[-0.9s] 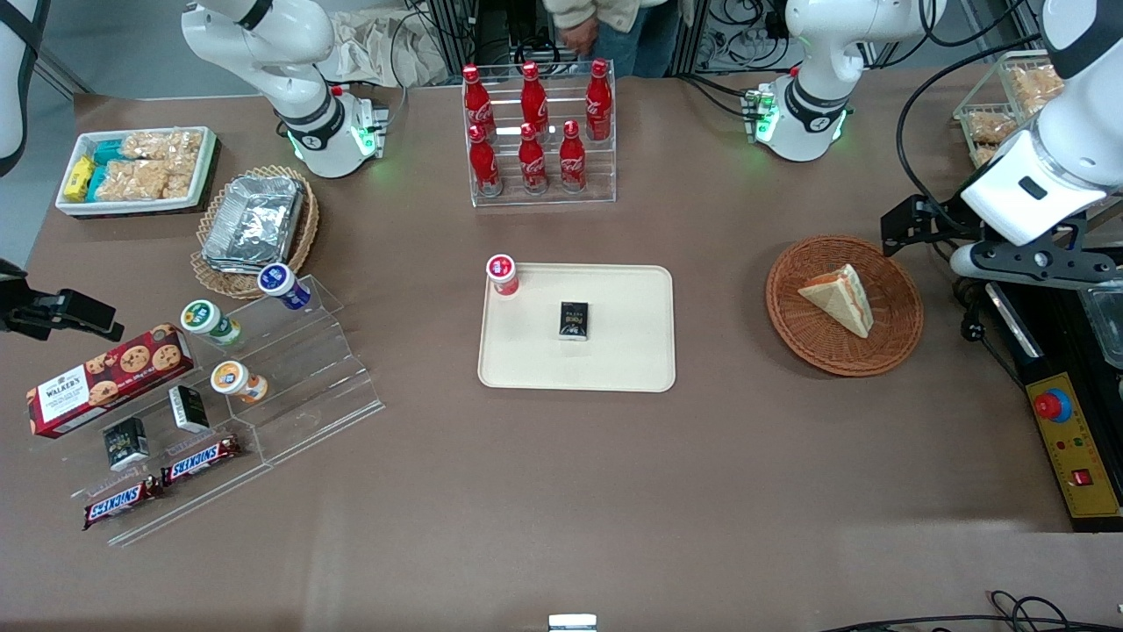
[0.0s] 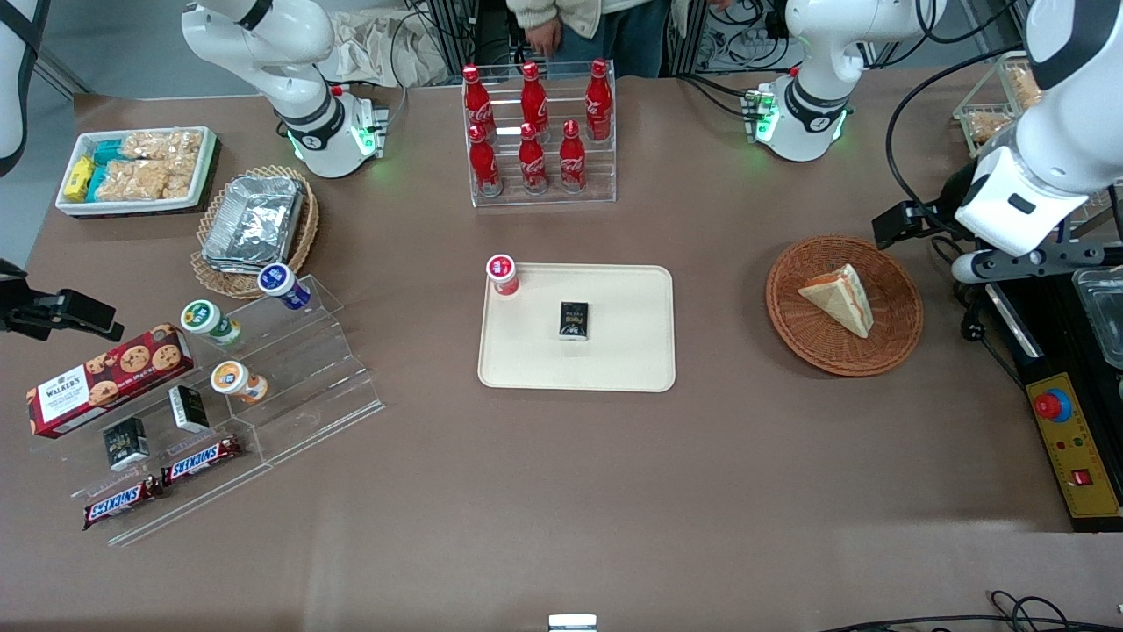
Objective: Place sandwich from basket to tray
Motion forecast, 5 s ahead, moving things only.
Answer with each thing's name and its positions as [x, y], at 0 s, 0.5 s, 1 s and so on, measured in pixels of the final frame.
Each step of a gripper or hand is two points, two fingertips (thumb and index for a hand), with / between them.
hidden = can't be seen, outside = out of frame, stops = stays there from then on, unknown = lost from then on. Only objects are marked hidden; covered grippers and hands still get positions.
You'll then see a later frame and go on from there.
human hand on the left: [556, 44]/[553, 56] [568, 43]/[563, 54] [580, 42]/[574, 53] [593, 40]/[584, 51] [589, 37]/[581, 49] [580, 37]/[573, 49] [562, 41]/[555, 53] [555, 41]/[548, 53] [554, 35]/[547, 48] [545, 54]/[537, 66] [568, 55]/[559, 66]
gripper: [878, 246]/[945, 236] [872, 226]/[921, 197] [865, 228]/[904, 190] [860, 241]/[894, 203] [847, 258]/[875, 223] [836, 281]/[862, 248] [834, 287]/[859, 254] [864, 245]/[892, 207] [909, 221]/[941, 178] [883, 261]/[915, 220] [845, 289]/[873, 253]

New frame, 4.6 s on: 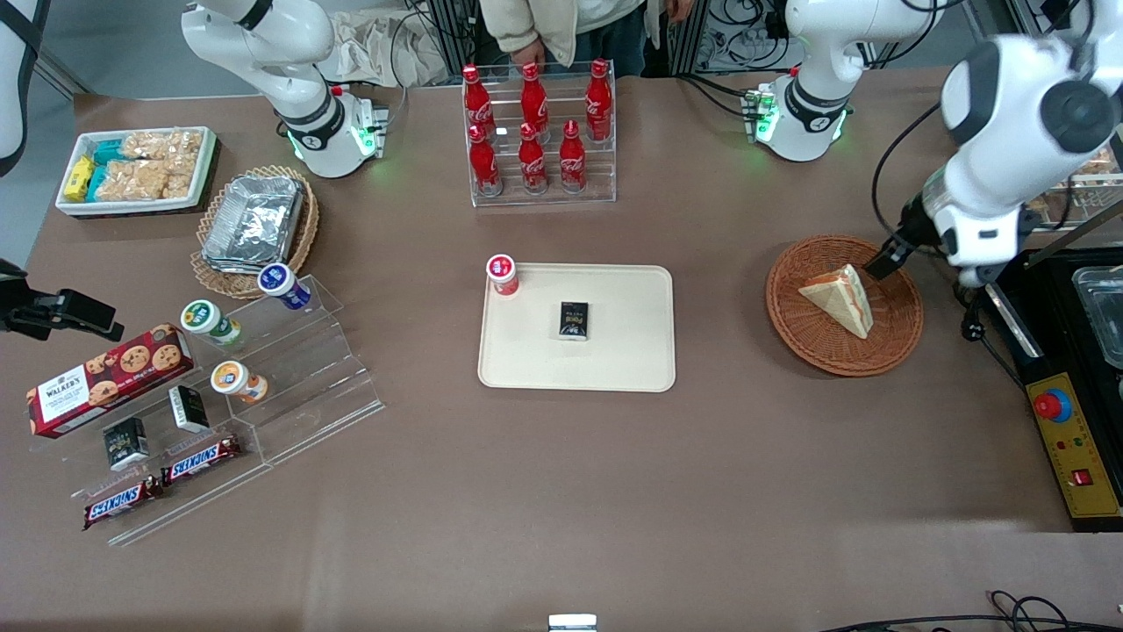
triangular sandwich: [840, 298] [840, 298] [840, 298] [844, 297] [858, 293] [822, 298] [759, 308] [695, 319] [673, 322] [656, 324] [651, 322]
human hand on the left: [542, 61]/[533, 72] [577, 53]/[568, 64] [611, 45]/[602, 57] [627, 38]/[618, 50] [586, 33]/[577, 47] outside outside outside outside outside outside
gripper: [871, 273]/[902, 233] [840, 289]/[867, 254] [830, 293]/[855, 259] [826, 296]/[853, 268] [849, 292]/[862, 282] [825, 246]/[837, 245] [713, 248]/[725, 249] [683, 292]/[693, 292] [662, 304]/[672, 304] [644, 300]/[653, 300] [638, 307]/[673, 307]

